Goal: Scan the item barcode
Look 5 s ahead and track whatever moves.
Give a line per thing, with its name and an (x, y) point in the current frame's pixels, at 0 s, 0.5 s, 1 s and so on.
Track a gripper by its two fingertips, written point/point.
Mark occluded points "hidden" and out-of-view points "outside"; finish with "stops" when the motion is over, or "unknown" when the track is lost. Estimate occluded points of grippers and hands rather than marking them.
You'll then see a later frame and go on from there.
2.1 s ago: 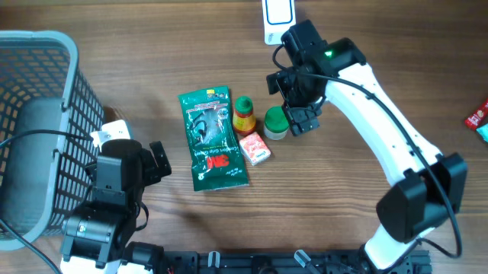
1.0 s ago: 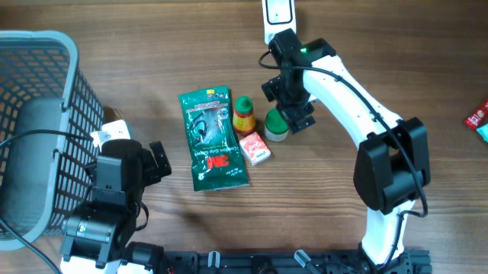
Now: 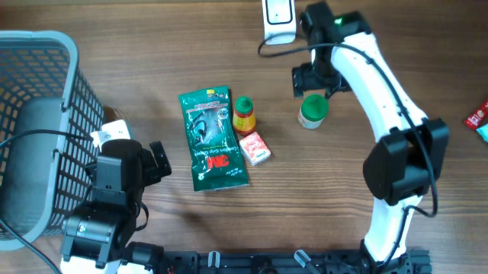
small jar with green lid: (313, 111) (313, 111) (309, 109) (307, 109) (307, 109) (308, 111) (308, 111) (308, 111) (307, 111) (297, 129) (278, 153)
robot's right gripper: (304, 91)/(342, 89) (306, 88)/(318, 121) (295, 103)/(317, 118) (299, 99)/(336, 97) (302, 88)/(310, 122) (298, 98)/(315, 113) (295, 76)/(328, 94) (298, 99)/(324, 118) (297, 108)/(316, 121) (285, 125)/(305, 137) (250, 160)/(274, 167)

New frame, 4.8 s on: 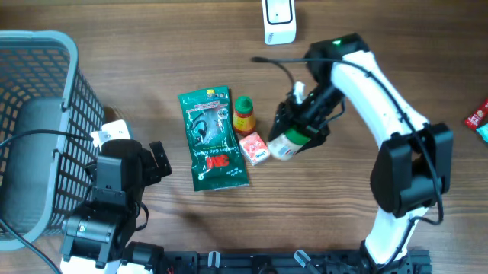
small jar with green lid: (289, 143) (262, 167) hidden hidden hidden (281, 4) hidden (473, 113) (472, 125) stops
robot's right gripper: (269, 142)/(291, 152) (243, 168)/(268, 175) (276, 115)/(301, 121) (285, 27)/(310, 33) outside outside (445, 62)/(462, 79) (463, 112)/(476, 132) outside (376, 3)/(396, 32) (229, 90)/(267, 86)

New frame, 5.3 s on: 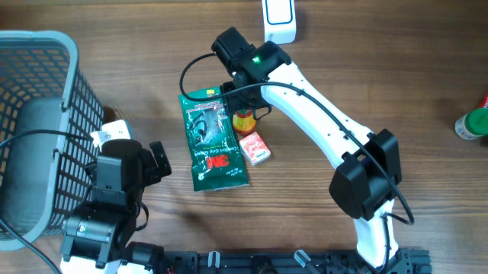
red sauce bottle with yellow label and green cap: (244, 116) (269, 115) (292, 113) (306, 111) (306, 111) (305, 110) (305, 107) (318, 103) (326, 100) stops
robot's right gripper: (231, 107)/(256, 101) (263, 107)/(276, 102) (300, 104)/(315, 93) (293, 68)/(333, 60) (309, 68)/(328, 101) (301, 85)/(316, 109) (300, 92)/(312, 98) (315, 97)/(334, 86) (337, 52)/(383, 60) (321, 64)/(337, 100) (315, 88)/(324, 105)

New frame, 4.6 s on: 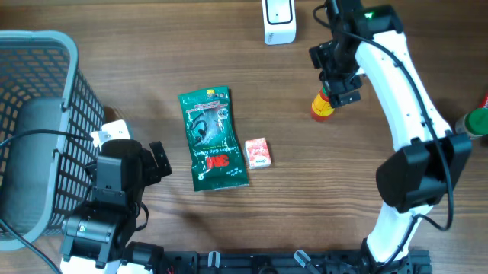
red sauce bottle with yellow label and green cap: (326, 100) (325, 99) (323, 92) (322, 89) (321, 90) (319, 93) (312, 100) (312, 100) (311, 101) (300, 104) (270, 115)
robot's right gripper: (317, 70)/(332, 105) (317, 90)/(326, 103) (310, 91)/(331, 96) (334, 47)/(366, 76) (323, 65)/(333, 95) (321, 77)/(329, 89) (309, 68)/(339, 89) (358, 52)/(379, 84) (312, 76)/(329, 106) (291, 98)/(309, 127) (292, 107)/(300, 120)

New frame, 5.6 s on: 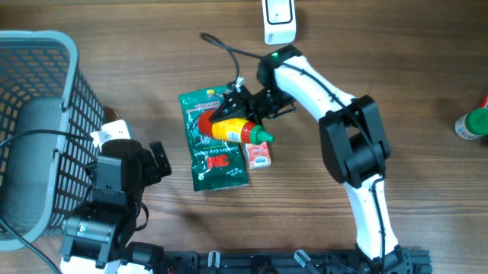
small jar with green lid: (473, 123) (473, 123) (473, 123) (473, 123) (473, 123) (473, 123) (470, 123) (463, 123) (459, 123) stops
red sauce bottle with yellow label and green cap: (234, 129) (247, 127) (289, 111) (313, 62) (311, 28) (313, 19) (314, 14) hidden (485, 143) (483, 149) hidden
robot's right gripper: (212, 122)/(217, 135) (221, 122)/(228, 133) (277, 111)/(291, 116) (308, 47)/(322, 56) outside outside (429, 3)/(437, 20) outside outside outside (342, 40)/(372, 56)

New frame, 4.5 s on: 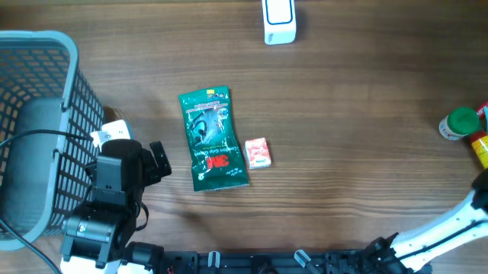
small pink tissue pack: (258, 153) (258, 153) hidden hidden hidden hidden (299, 128) (298, 136) (298, 135) (294, 133) (289, 131)
robot's right gripper: outside (342, 40)/(372, 56) (239, 148)/(273, 137) (252, 166)/(264, 160) (276, 142)/(292, 139) (283, 100)/(293, 103) (301, 100)/(304, 102) (290, 138)/(297, 137) (335, 134)/(336, 134) (304, 118)/(305, 118) (293, 109)/(311, 109)

